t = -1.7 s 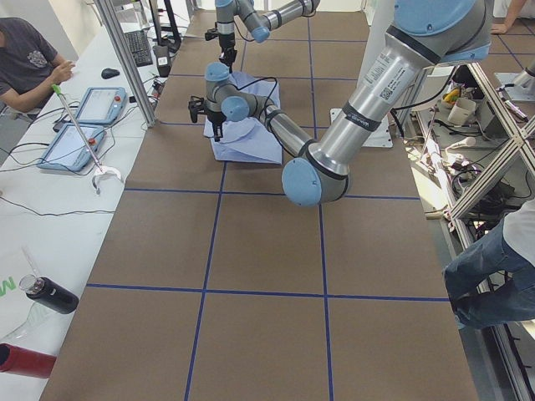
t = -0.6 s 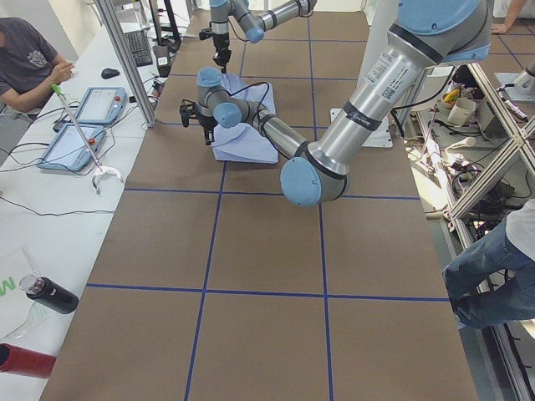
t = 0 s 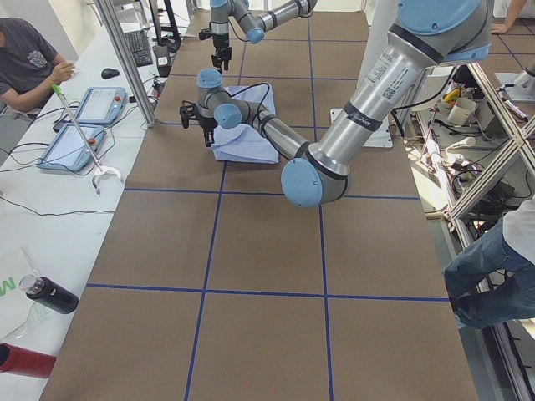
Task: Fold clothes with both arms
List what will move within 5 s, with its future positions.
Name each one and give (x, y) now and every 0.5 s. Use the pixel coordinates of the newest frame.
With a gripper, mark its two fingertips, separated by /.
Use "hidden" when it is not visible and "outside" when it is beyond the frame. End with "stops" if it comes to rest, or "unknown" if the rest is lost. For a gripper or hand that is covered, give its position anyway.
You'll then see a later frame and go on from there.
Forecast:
light blue shirt: (243, 125) (243, 126) (243, 127) (242, 128) (242, 128) (246, 125) (252, 120) (259, 115) (275, 109) (291, 103) (293, 103)
robot's left gripper: (208, 146)/(208, 146) (209, 150)/(207, 139) (211, 145)/(208, 128) (211, 144)/(209, 127) (211, 144)/(209, 127) (211, 145)/(209, 128) (211, 145)/(208, 129) (211, 145)/(208, 128) (211, 142)/(208, 125) (218, 141)/(215, 124) (258, 138)/(255, 121)
robot's right gripper: (221, 75)/(227, 72) (221, 74)/(230, 69) (246, 84)/(253, 77) (264, 88)/(269, 80) (268, 91)/(272, 83) (270, 90)/(272, 88) (273, 86)/(273, 86) (294, 69)/(294, 69) (321, 65)/(321, 65) (337, 65)/(337, 64) (319, 62)/(319, 59)

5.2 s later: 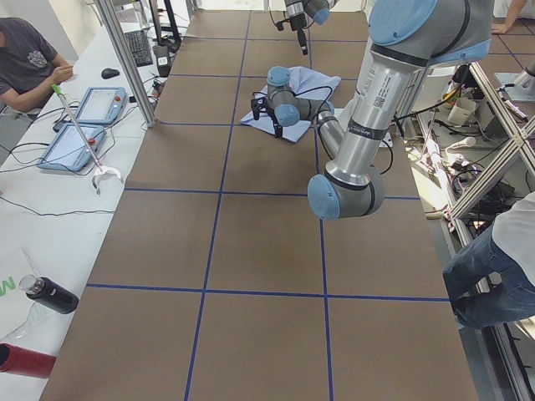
light blue shirt: (293, 103) (293, 103) (293, 103) (292, 102) (292, 102) (290, 101) (276, 106) (258, 113) (241, 120) stops
robot's left gripper: (276, 137)/(273, 121) (292, 138)/(289, 123) (293, 144)/(290, 131) (295, 143)/(293, 133) (296, 137)/(295, 135) (284, 130)/(284, 130) (244, 126)/(244, 126) (206, 134)/(206, 133) (190, 136)/(190, 136) (190, 141)/(190, 132) (203, 151)/(205, 134)
robot's right gripper: (307, 56)/(308, 55) (298, 50)/(299, 51) (297, 50)/(298, 51) (297, 50)/(298, 51) (295, 49)/(297, 49) (293, 46)/(294, 47) (290, 44)/(291, 45) (285, 45)/(287, 46) (279, 49)/(281, 49) (274, 53)/(276, 53) (275, 75)/(277, 71)

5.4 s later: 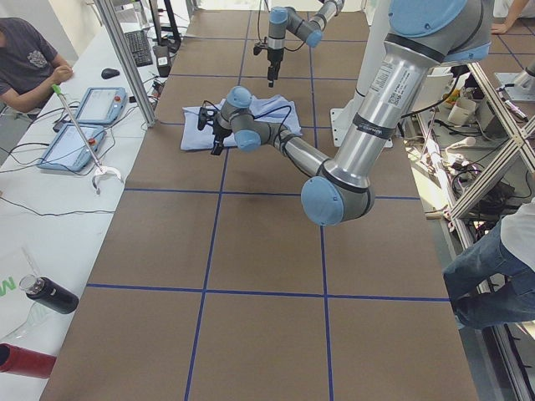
robot's right gripper: (272, 87)/(276, 80) (273, 96)/(278, 88) (273, 101)/(276, 95) (275, 102)/(278, 96) (277, 102)/(279, 99) (278, 100)/(278, 100) (279, 98)/(279, 98) (282, 92)/(282, 92) stops

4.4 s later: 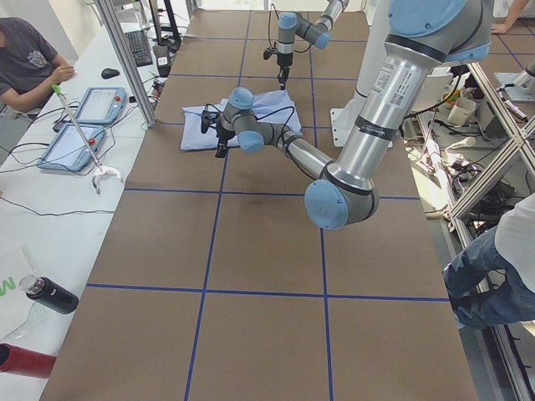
robot's right gripper: (283, 91)/(283, 91) (285, 89)/(285, 89) (285, 90)/(285, 90) (271, 85)/(275, 84) (261, 88)/(264, 84) (257, 110)/(259, 102) (257, 120)/(258, 111) (255, 118)/(256, 107) (246, 105)/(248, 94) (243, 92)/(245, 81) (240, 80)/(241, 69)

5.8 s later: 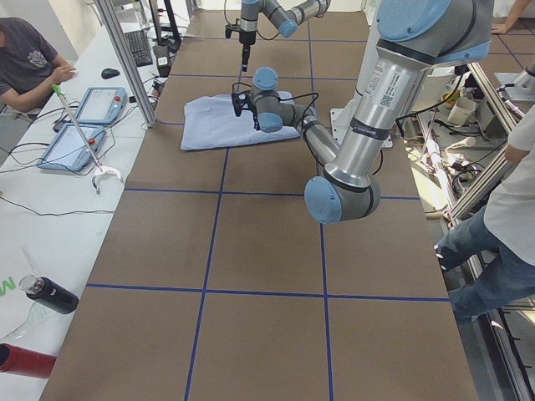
robot's left gripper: (255, 128)/(251, 109) (286, 126)/(279, 109) (296, 133)/(289, 118) (300, 136)/(293, 122) (299, 136)/(294, 125) (298, 136)/(294, 128) (296, 131)/(296, 130) (292, 128)/(292, 128) stops
robot's right gripper: (245, 72)/(246, 64) (247, 70)/(249, 62) (247, 69)/(248, 61) (246, 68)/(248, 60) (245, 67)/(247, 59) (245, 66)/(247, 59) (245, 66)/(247, 58) (251, 70)/(256, 64) (267, 90)/(275, 82) (278, 100)/(287, 92) (280, 101)/(290, 93)

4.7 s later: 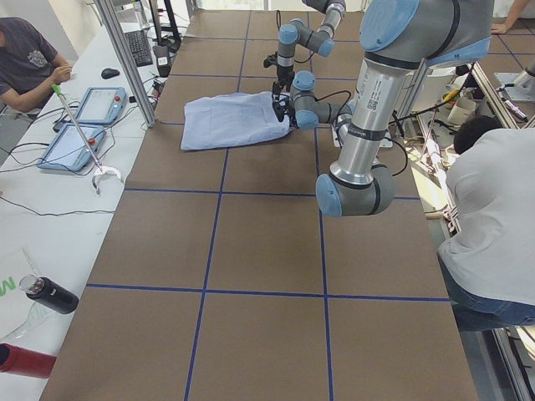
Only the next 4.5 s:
robot's right gripper: (278, 100)/(288, 93) (281, 102)/(291, 93) (285, 105)/(294, 96) (286, 106)/(295, 97) (286, 106)/(295, 97) (286, 106)/(295, 97) (288, 105)/(294, 100) (288, 105)/(292, 101) (290, 101)/(290, 101) (292, 97)/(292, 96)

